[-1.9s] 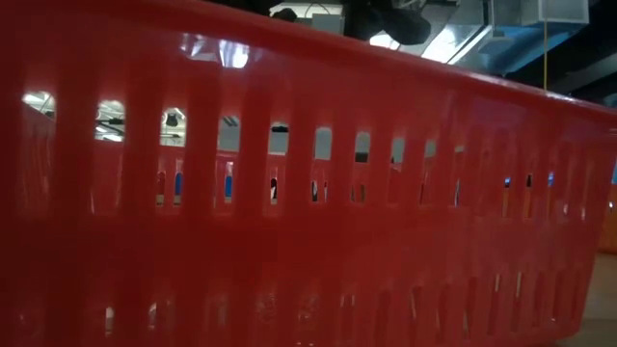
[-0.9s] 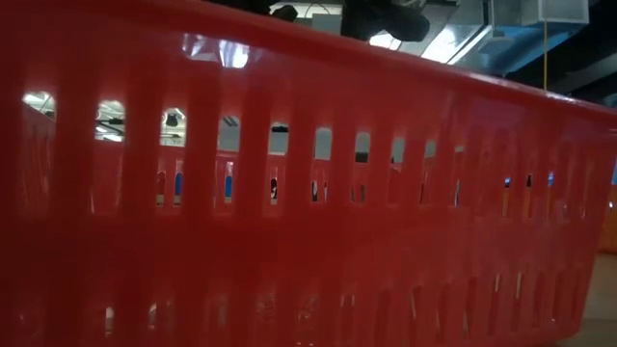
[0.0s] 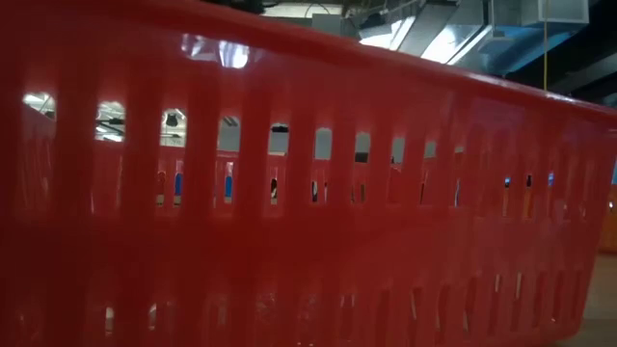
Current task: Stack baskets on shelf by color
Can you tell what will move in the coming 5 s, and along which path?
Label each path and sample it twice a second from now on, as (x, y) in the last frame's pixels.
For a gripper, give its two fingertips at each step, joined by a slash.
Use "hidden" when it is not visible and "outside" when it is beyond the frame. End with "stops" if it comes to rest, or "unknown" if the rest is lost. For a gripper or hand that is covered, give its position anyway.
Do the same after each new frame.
orange plastic basket: hidden hidden hidden (268, 150) (269, 171) (270, 174) (271, 179) stops
left gripper: (260, 63)/(265, 60) (244, 80)/(249, 77) (244, 110)/(249, 108) (245, 141)/(250, 138) (245, 161)/(250, 158) (245, 164)/(250, 161) (243, 164)/(255, 160) (240, 150)/(257, 145) (219, 115)/(237, 109) (173, 72)/(192, 66) (114, 37)/(135, 31)

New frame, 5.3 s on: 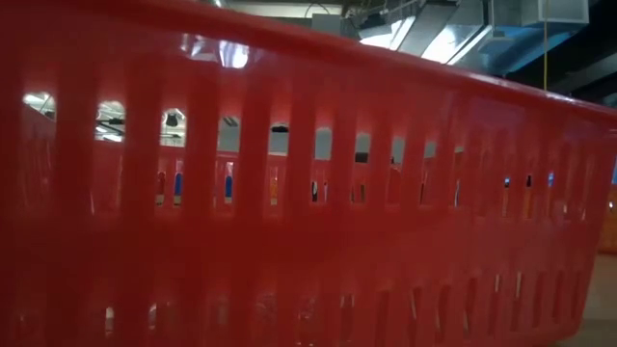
red plastic basket: (289, 188) (289, 188) (289, 188) (278, 194) (249, 207) (211, 64) (206, 38) (207, 42) (207, 43) (249, 77) (253, 78)
right gripper: outside outside outside (322, 208)/(355, 208) (320, 204)/(337, 204) (274, 68)/(285, 69) (262, 52)/(271, 52) (260, 59)/(269, 59) (260, 60)/(269, 60) (286, 74)/(291, 68) (288, 72)/(292, 67)

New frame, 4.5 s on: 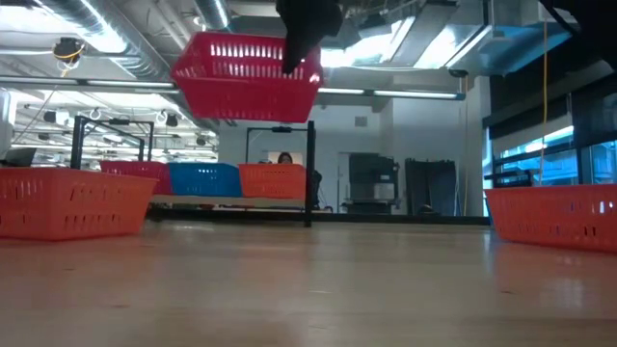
red plastic basket: (249, 77) (253, 78) (256, 78) (257, 79) (258, 80) (262, 83) (263, 83) (262, 80) (258, 87) (219, 99) (179, 111)
left gripper: outside outside (225, 30)/(208, 25) (229, 34)/(219, 28) (228, 45)/(227, 33) (230, 64)/(234, 40) (231, 75)/(235, 44) (228, 67)/(231, 60) (227, 82)/(230, 77) (189, 88)/(193, 84) (151, 95)/(156, 92)
right gripper: (286, 74)/(291, 68) (288, 72)/(292, 67) (288, 72)/(293, 66) (288, 72)/(293, 66) (288, 72)/(293, 66) (289, 75)/(294, 69) (288, 77)/(293, 71) (292, 66)/(285, 43) outside outside outside

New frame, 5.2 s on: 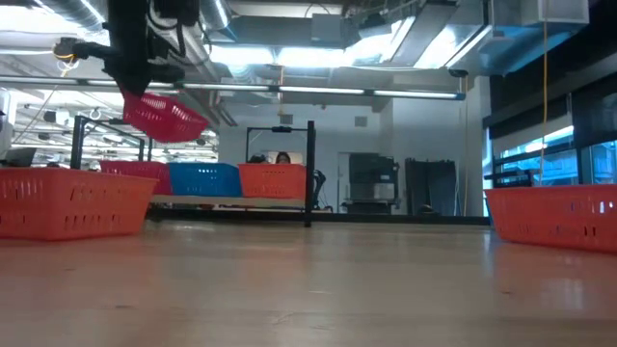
red plastic basket: (163, 116) (159, 134) (154, 151) (150, 158) (148, 162) (148, 162) (148, 162) (148, 165) (147, 170) (146, 175) (146, 175)
left gripper: (136, 97)/(141, 94) (136, 113)/(141, 110) (135, 127)/(140, 124) (132, 134)/(138, 131) (135, 131)/(141, 128) (141, 122)/(146, 119) (138, 131)/(142, 128) (139, 121)/(143, 118) (142, 81)/(147, 78) (146, 41)/(150, 39) outside

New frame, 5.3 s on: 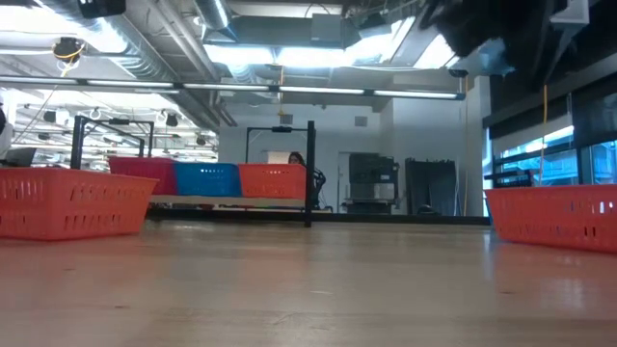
orange plastic basket: (569, 219) (565, 218) (561, 217) (533, 187) (466, 116) (415, 66) (389, 56) (376, 68) (374, 69) (372, 70) (365, 71)
left gripper: outside outside outside outside outside (246, 23)/(218, 17) (296, 29)/(233, 18) (324, 36)/(243, 35) (342, 49)/(268, 54) (345, 69)/(273, 73) (343, 70)/(272, 72)
right gripper: (460, 57)/(422, 31) (486, 117)/(465, 98) (512, 176)/(508, 164) (508, 181)/(514, 174) (459, 105)/(464, 98) (426, 56)/(431, 50) (417, 56)/(421, 50) (408, 67)/(412, 62) (406, 67)/(410, 62) (404, 67)/(406, 61) (398, 65)/(394, 55)

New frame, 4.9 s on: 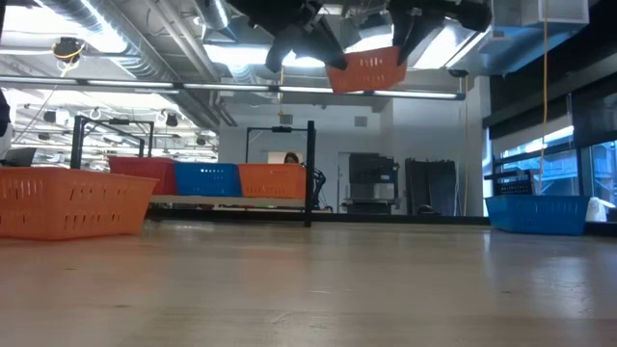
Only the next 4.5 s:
orange plastic basket: (366, 70) (359, 71) (351, 75) (304, 76) (272, 91) (268, 126) (276, 147) (280, 145) (275, 165) (278, 176)
left gripper: (343, 69)/(273, 72) (343, 70)/(269, 71) (335, 74)/(264, 67) (289, 70)/(265, 65) (257, 81)/(261, 77) (251, 114)/(255, 110) (259, 138)/(263, 134) (260, 135)/(264, 131) (258, 155)/(263, 150) (266, 146)/(271, 140)
right gripper: (399, 66)/(397, 56) (393, 62)/(383, 51) (391, 48)/(377, 38) outside outside outside outside outside outside outside

